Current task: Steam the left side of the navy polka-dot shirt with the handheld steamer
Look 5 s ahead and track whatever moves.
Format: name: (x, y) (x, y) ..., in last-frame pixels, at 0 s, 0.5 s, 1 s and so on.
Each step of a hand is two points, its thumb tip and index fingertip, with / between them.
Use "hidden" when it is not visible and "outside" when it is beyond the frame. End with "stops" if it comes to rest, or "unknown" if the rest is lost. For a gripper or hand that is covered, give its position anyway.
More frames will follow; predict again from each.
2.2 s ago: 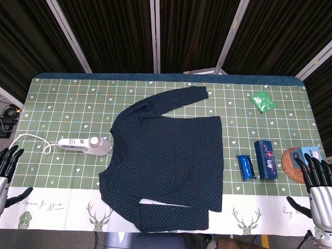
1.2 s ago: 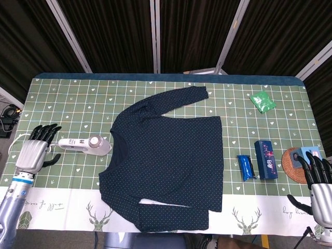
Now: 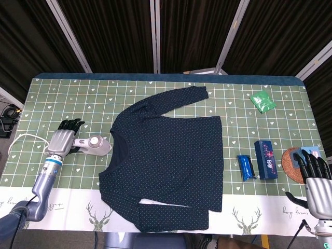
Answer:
white handheld steamer: (87, 146) (86, 145) (91, 145) (115, 149) (138, 156) (143, 161) (148, 173) (149, 183) (138, 174) (133, 174) (137, 184)
left robot hand: (79, 148)/(84, 122) (80, 148)/(85, 130) (85, 148)/(89, 136) (107, 151)/(112, 139) (130, 157)/(137, 146) (136, 162)/(143, 152) (140, 173)/(149, 163) (142, 181)/(150, 172) (129, 174)/(139, 164) (125, 173)/(134, 164) (129, 183)/(139, 174)

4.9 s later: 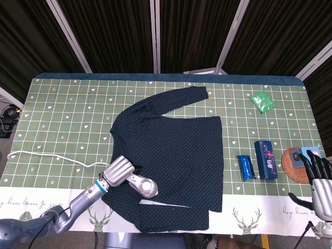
white handheld steamer: (137, 183) (135, 185) (124, 177) (123, 179) (128, 188) (124, 187) (115, 181) (119, 189) (122, 188) (106, 167) (87, 147)
left robot hand: (129, 182)/(139, 173) (127, 183)/(136, 174) (116, 176)/(125, 167) (114, 178)/(123, 169) (119, 186)/(129, 177) (115, 185)/(126, 176) (106, 181)/(116, 171) (110, 188)/(120, 178) (113, 186)/(122, 176) (98, 168)/(106, 157) (80, 151)/(85, 136)

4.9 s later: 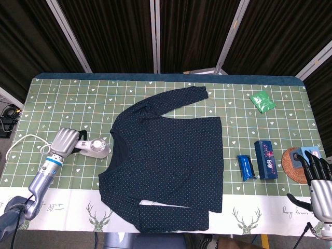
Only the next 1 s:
left robot hand: (80, 150)/(85, 138) (80, 154)/(86, 128) (64, 162)/(65, 127)

